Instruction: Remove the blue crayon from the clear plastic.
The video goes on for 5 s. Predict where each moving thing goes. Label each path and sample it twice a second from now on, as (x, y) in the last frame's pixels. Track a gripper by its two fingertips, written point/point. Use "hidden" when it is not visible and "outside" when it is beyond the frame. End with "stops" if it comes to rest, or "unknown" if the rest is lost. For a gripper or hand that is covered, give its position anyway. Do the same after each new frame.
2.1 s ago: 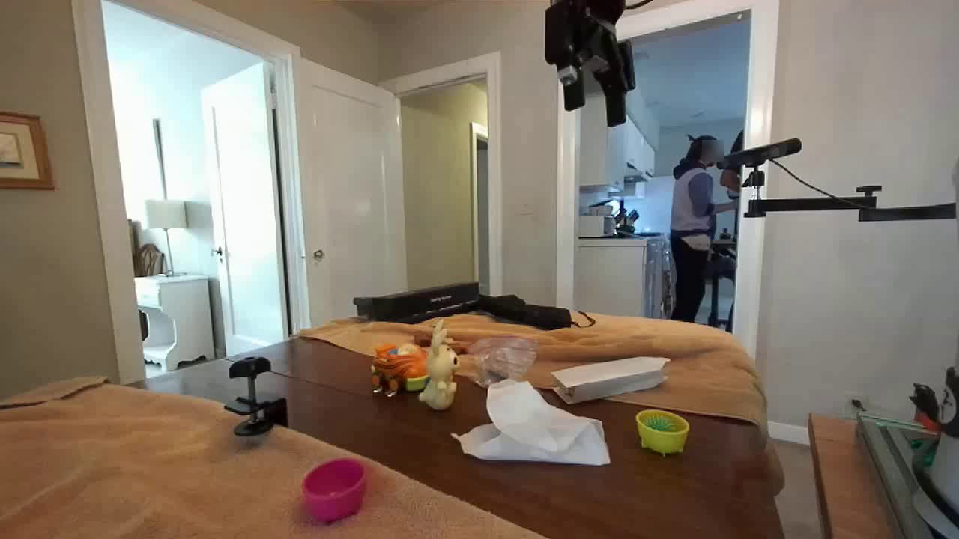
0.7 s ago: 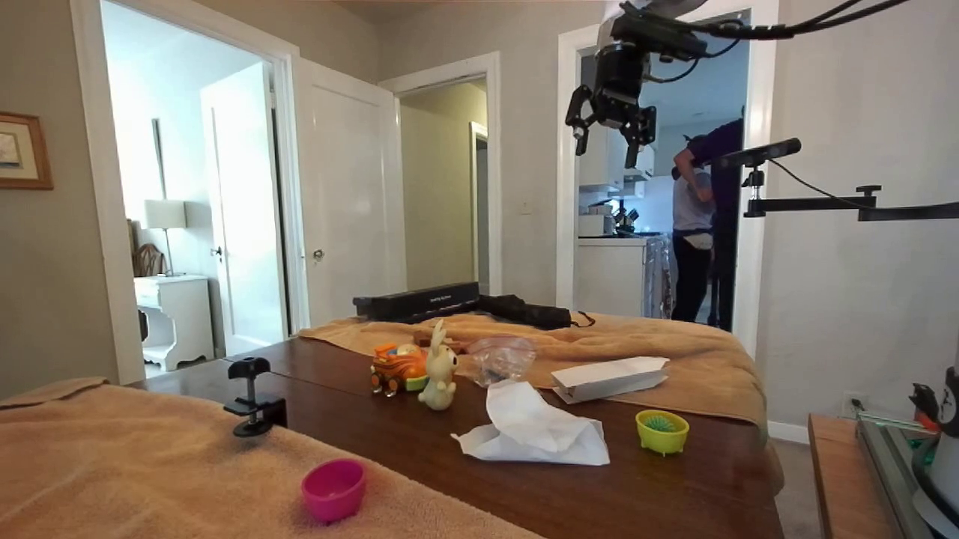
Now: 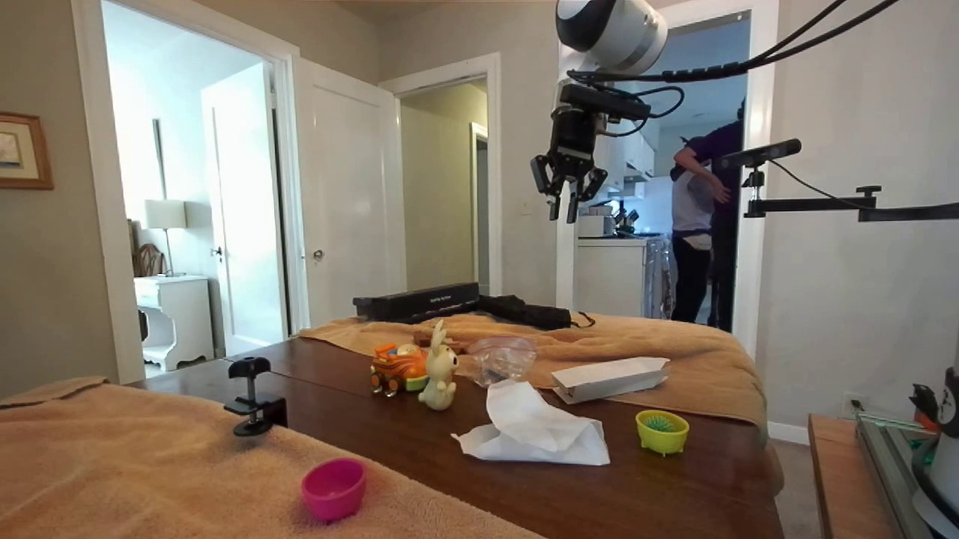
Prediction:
gripper: (572, 223)/(555, 220) (560, 244)/(560, 244) (550, 272)/(550, 272) (547, 273)/(547, 273) (539, 281)/(539, 281) (511, 303)/(511, 303) (500, 316)/(500, 316) (497, 333)/(497, 333) (501, 343)/(501, 343) (505, 355)/(505, 355) (503, 359)/(502, 359)

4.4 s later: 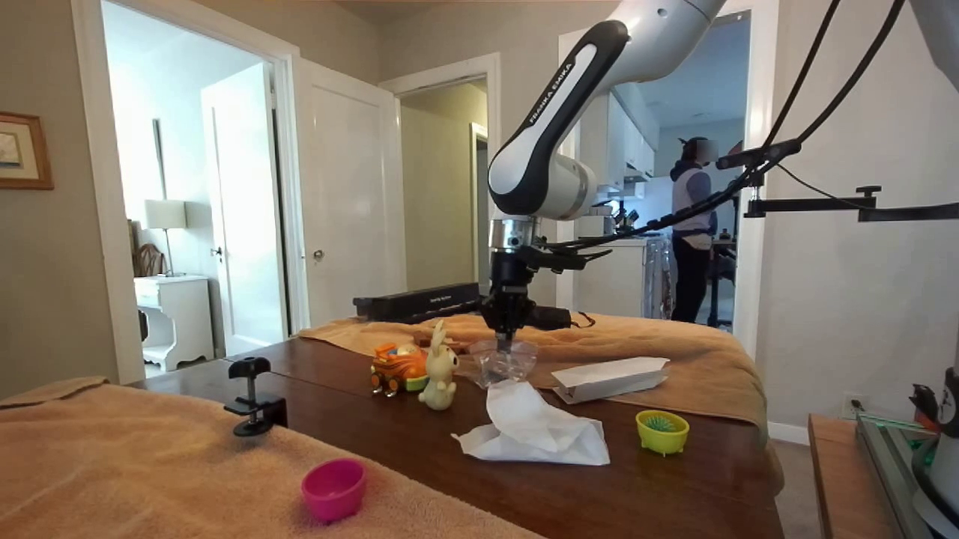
gripper: (504, 353)/(504, 353) (504, 360)/(504, 360) (497, 360)/(496, 360) (493, 366)/(493, 367) (496, 373)/(496, 373) (500, 376)/(498, 376) (509, 372)/(492, 377) (515, 365)/(486, 374) (509, 372)/(493, 378) stops

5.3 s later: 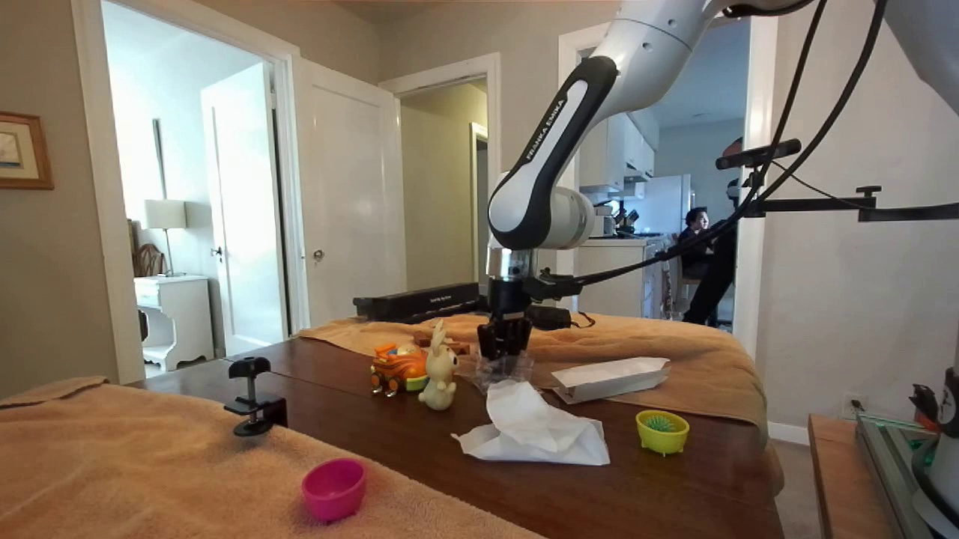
gripper: (509, 375)/(497, 380) (517, 369)/(491, 379) (517, 373)/(495, 382) (513, 377)/(499, 384) (506, 377)/(502, 379) (504, 378)/(501, 379) (496, 371)/(493, 372) (491, 354)/(489, 356) (492, 354)/(490, 356) (497, 352)/(485, 359) (502, 346)/(482, 357)

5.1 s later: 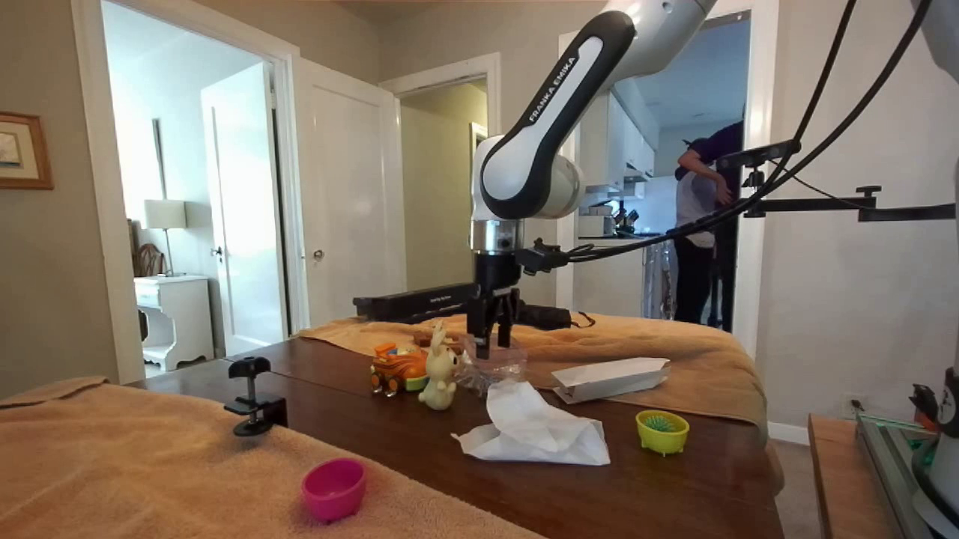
gripper: (503, 347)/(484, 358) (511, 351)/(491, 363) (510, 362)/(501, 367) (510, 362)/(500, 368) (505, 363)/(496, 368) (502, 362)/(487, 369) (493, 364)/(483, 369) (491, 364)/(475, 370) (487, 368)/(474, 373) (485, 372)/(472, 377) (480, 377)/(477, 379)

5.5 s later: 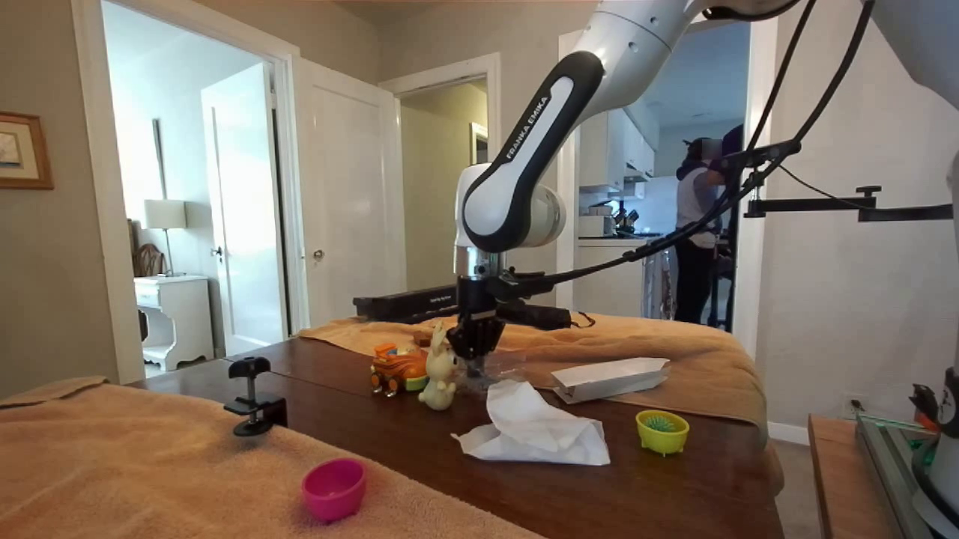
blue crayon: (489, 382) (492, 365) (495, 348) (487, 330) (471, 312) (456, 294) (448, 319) (444, 367) (438, 391) (432, 403) (423, 416)
gripper: (477, 377)/(474, 378) (465, 358)/(462, 359) (472, 347)/(469, 348) (484, 321)/(481, 323) (480, 307)/(478, 309) (444, 281)/(440, 281) (413, 307)/(409, 307) (413, 362)/(410, 364) (423, 390)/(419, 391) (411, 395)/(407, 397) (399, 393)/(392, 396)

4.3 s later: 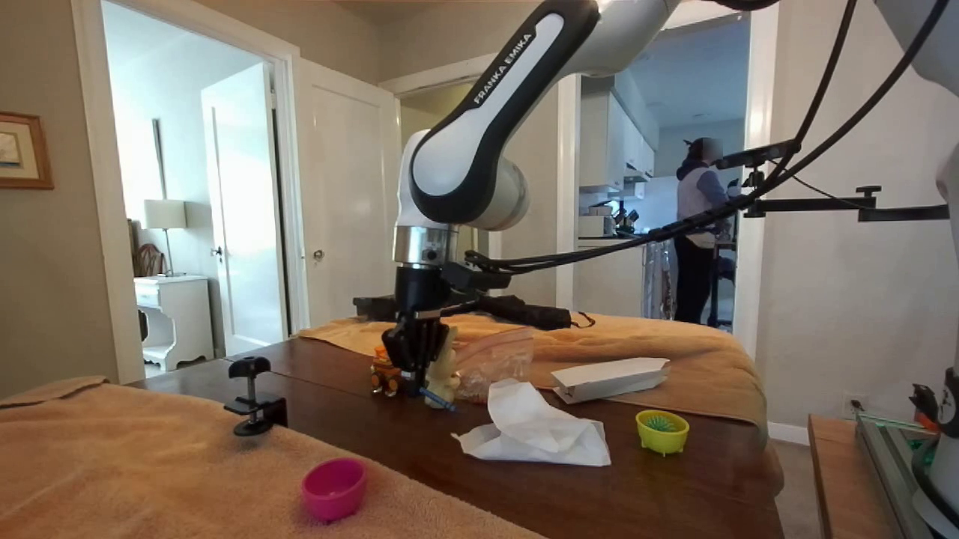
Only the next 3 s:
blue crayon: (435, 398) (426, 412) (418, 425) stops
gripper: (416, 394)/(413, 395) (401, 395)/(397, 397) (401, 385)/(381, 393) (396, 357)/(359, 373) (411, 250)/(373, 256) (467, 221)/(432, 223) (478, 240)/(442, 239)

